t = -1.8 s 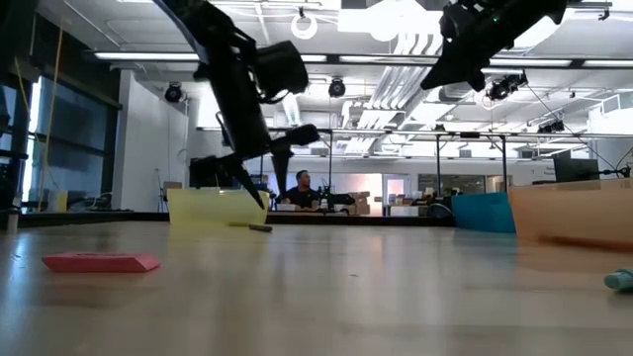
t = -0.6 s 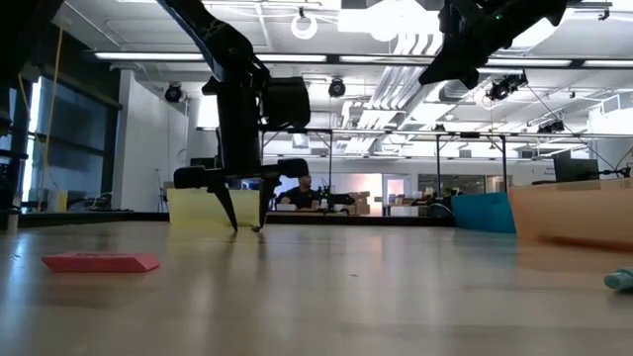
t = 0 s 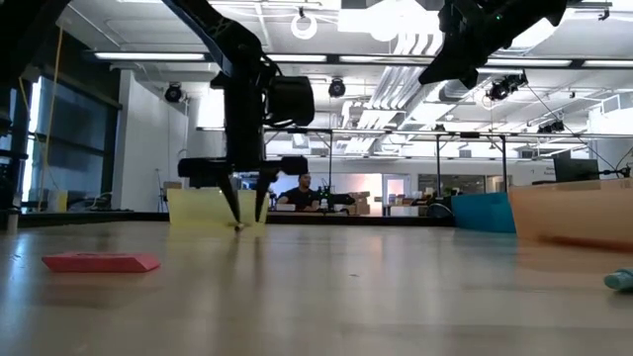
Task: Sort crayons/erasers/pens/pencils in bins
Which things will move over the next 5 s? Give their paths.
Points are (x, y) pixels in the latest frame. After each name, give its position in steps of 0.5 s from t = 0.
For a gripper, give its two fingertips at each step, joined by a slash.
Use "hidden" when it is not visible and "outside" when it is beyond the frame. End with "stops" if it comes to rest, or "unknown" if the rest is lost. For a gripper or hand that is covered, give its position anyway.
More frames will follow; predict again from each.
dark crayon: (237, 228) (233, 229) (235, 228) (230, 222) (258, 157) (280, 111) (292, 54) hidden hidden hidden hidden
robot's left gripper: (239, 218)/(254, 218) (227, 225)/(241, 225) (234, 226)/(236, 227) (232, 220)/(232, 220) (264, 149)/(264, 149) (271, 120)/(271, 120) (286, 44)/(286, 44) (289, 2)/(289, 2) outside outside outside
robot's right gripper: (420, 83)/(420, 83) (420, 83)/(420, 83) (419, 83)/(419, 83) (419, 83)/(419, 83) (408, 85)/(408, 85) (399, 74)/(399, 74) (339, 16)/(339, 21) outside/(304, 5) outside outside outside

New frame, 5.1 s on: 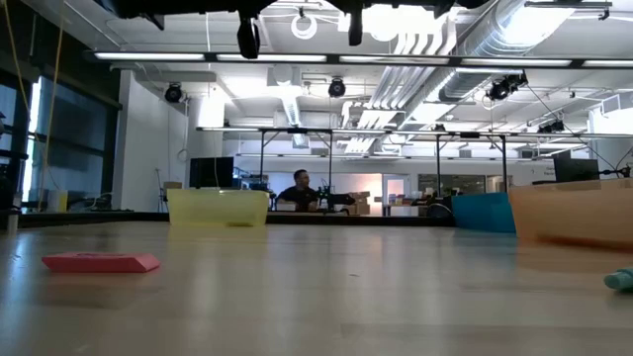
dark crayon: hidden hidden hidden (354, 232) (355, 231) (357, 230) (355, 213) (470, 160) hidden hidden hidden
robot's left gripper: outside outside outside (253, 38)/(253, 37) (239, 48)/(239, 48) (238, 49)/(238, 49) (238, 49)/(238, 49) (237, 53)/(237, 52) (239, 65)/(239, 65) (234, 92)/(234, 92) (233, 92)/(233, 92)
robot's right gripper: outside outside outside (358, 135)/(358, 135) (368, 220)/(371, 220) (367, 235)/(368, 235) (373, 213)/(373, 214) (450, 128)/(450, 128) (563, 173)/(564, 174) (583, 200)/(586, 201) (587, 198)/(598, 201)

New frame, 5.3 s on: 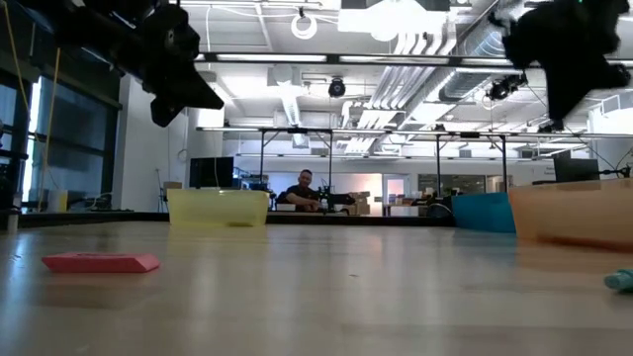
teal pen: (620, 280) (620, 280) (620, 280) (620, 280) (620, 280) (620, 280) (604, 272) (584, 250) (507, 116) hidden hidden
robot's left gripper: (222, 106)/(222, 106) (223, 108)/(223, 108) (211, 121)/(211, 121) (212, 114)/(212, 114) (211, 103)/(211, 103) (202, 92)/(202, 92) (196, 86)/(196, 86) (198, 81)/(198, 81) (219, 42)/(219, 42) outside outside
robot's right gripper: (559, 128)/(562, 130) (465, 57)/(465, 57) (441, 99)/(441, 99) (462, 110)/(462, 110) (550, 129)/(550, 130) outside outside outside (613, 145)/(612, 145) outside outside

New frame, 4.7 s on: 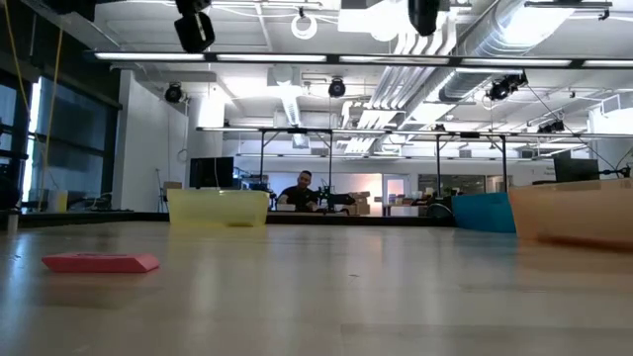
robot's left gripper: outside outside outside outside outside outside outside outside outside outside (129, 68)/(83, 11)
robot's right gripper: outside outside outside outside outside (392, 74)/(392, 76) (384, 77)/(384, 77) (377, 68)/(377, 68) (375, 67)/(375, 67) (381, 49)/(381, 49) (416, 30)/(416, 30)

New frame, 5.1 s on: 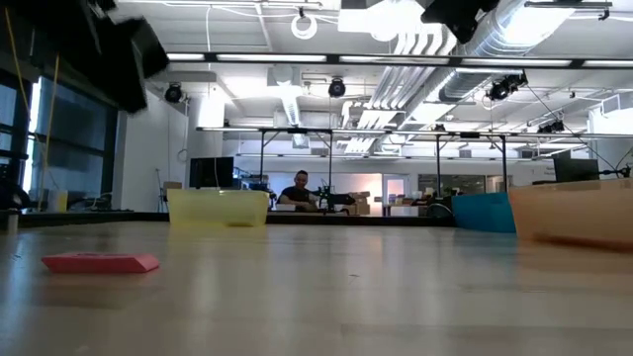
pink eraser: (101, 262) (101, 262) (108, 261) (108, 231) (183, 227) (260, 232) stops
robot's left gripper: (139, 104)/(92, 53) (135, 236)/(90, 240) (106, 275)/(76, 285) (99, 233)/(93, 232) (192, 191)/(192, 190) (258, 222)/(260, 222) (262, 187)/(262, 187) (241, 213)/(243, 210) (255, 222)/(260, 218) (248, 243)/(251, 244) (252, 237)/(252, 237)
robot's right gripper: (421, 23)/(421, 23) (435, 11)/(435, 11) (437, 11)/(437, 11) (439, 13)/(439, 13) (439, 13)/(439, 13) (441, 16)/(441, 16) stops

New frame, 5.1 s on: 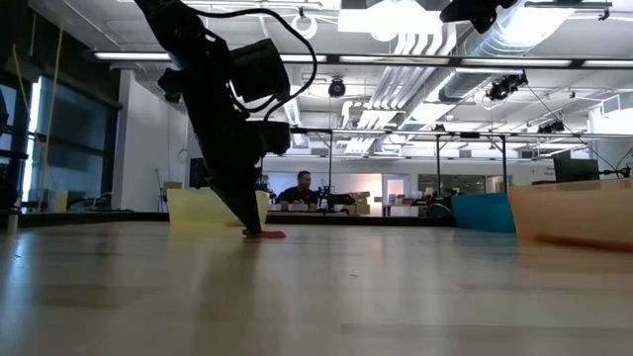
pink eraser: (263, 234) (258, 232) (253, 231) (251, 229) (253, 229) (255, 228) (255, 228) (246, 233) stops
robot's left gripper: (253, 231)/(254, 231) (240, 164)/(240, 163) (235, 161)/(235, 161) (236, 214)/(238, 213) (233, 229)/(237, 230) (239, 222)/(240, 223) (256, 216)/(259, 217) (246, 226)/(247, 225) (235, 196)/(235, 190) (238, 232)/(242, 230) (231, 246)/(232, 247)
robot's right gripper: (441, 21)/(441, 21) (441, 21)/(441, 21) (440, 23)/(440, 23) (438, 22)/(438, 22) (437, 21)/(437, 21) (437, 23)/(437, 23) (437, 23)/(437, 23) (437, 23)/(437, 23) (437, 23)/(437, 23) (435, 22)/(435, 22) (412, 44)/(412, 44)

